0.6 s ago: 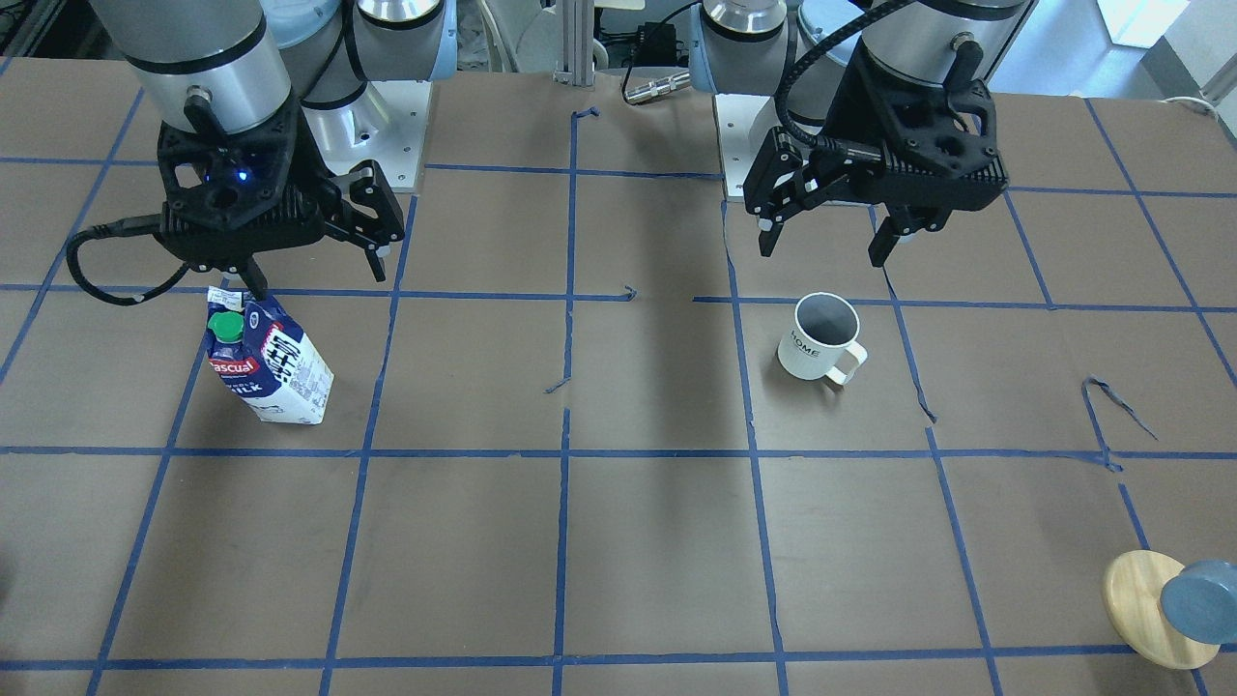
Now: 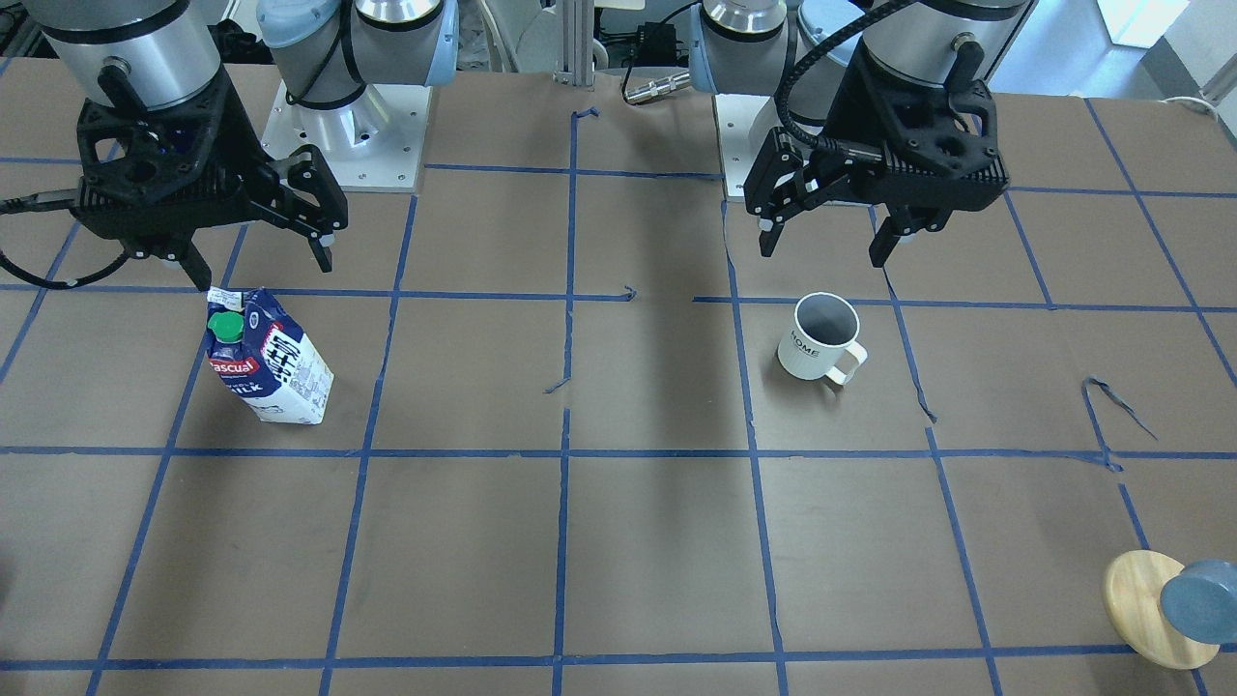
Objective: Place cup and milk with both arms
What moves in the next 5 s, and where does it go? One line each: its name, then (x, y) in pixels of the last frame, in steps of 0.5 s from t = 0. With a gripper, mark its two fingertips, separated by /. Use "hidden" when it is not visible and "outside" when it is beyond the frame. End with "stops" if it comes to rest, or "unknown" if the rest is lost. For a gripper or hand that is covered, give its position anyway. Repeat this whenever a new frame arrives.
white mug: (821, 338) (821, 338) (821, 338) (821, 338) (821, 338) (821, 343) (820, 349) (792, 372) (709, 428) (628, 483) (607, 485)
robot's left gripper: (869, 259)/(769, 251) (871, 259)/(770, 251) (869, 257)/(770, 250) (850, 258)/(759, 251) (846, 314)/(774, 307) (828, 315)/(769, 308) (800, 320)/(789, 318) (788, 348)/(784, 349) (729, 425)/(725, 426) (596, 463)/(592, 463) (539, 468)/(536, 468)
robot's right gripper: (325, 268)/(214, 284) (323, 264)/(213, 279) (323, 266)/(213, 281) (323, 270)/(215, 285) (296, 284)/(190, 296) (258, 304)/(161, 317) (271, 331)/(186, 343) (271, 339)/(192, 350) (279, 344)/(204, 354) (269, 346)/(218, 352) (257, 346)/(221, 350)

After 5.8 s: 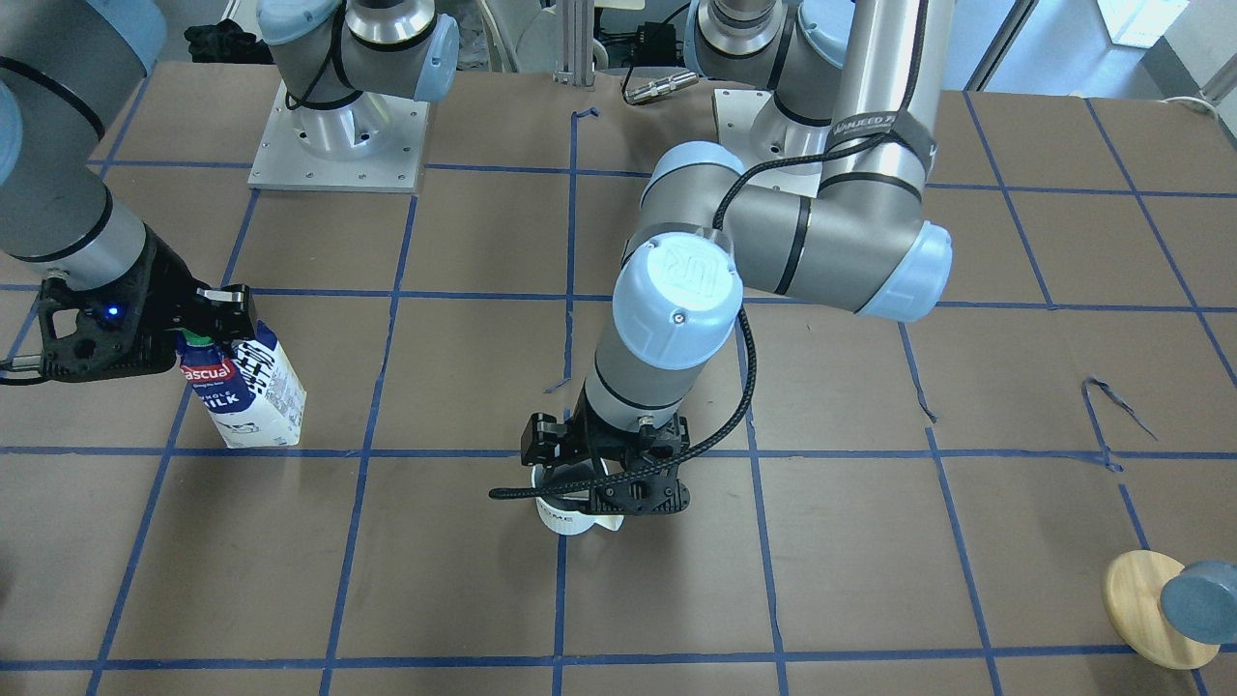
blue and white milk carton: (245, 385) (336, 445) (427, 505) (467, 512) (482, 495) (497, 479) stops
robot's left gripper: (629, 471)/(553, 472) (714, 323)/(632, 314) (749, 211)/(661, 200) (859, 245)/(763, 234) (907, 249)/(810, 244) (910, 233)/(816, 235) stops
robot's right gripper: (239, 353)/(213, 356) (326, 426)/(302, 428) (424, 501)/(400, 500) (490, 485)/(468, 485) (492, 469)/(470, 470) (500, 466)/(479, 467) (515, 463)/(473, 466) (521, 456)/(427, 463) (371, 377)/(257, 392) (346, 279)/(238, 296) (352, 267)/(247, 284)

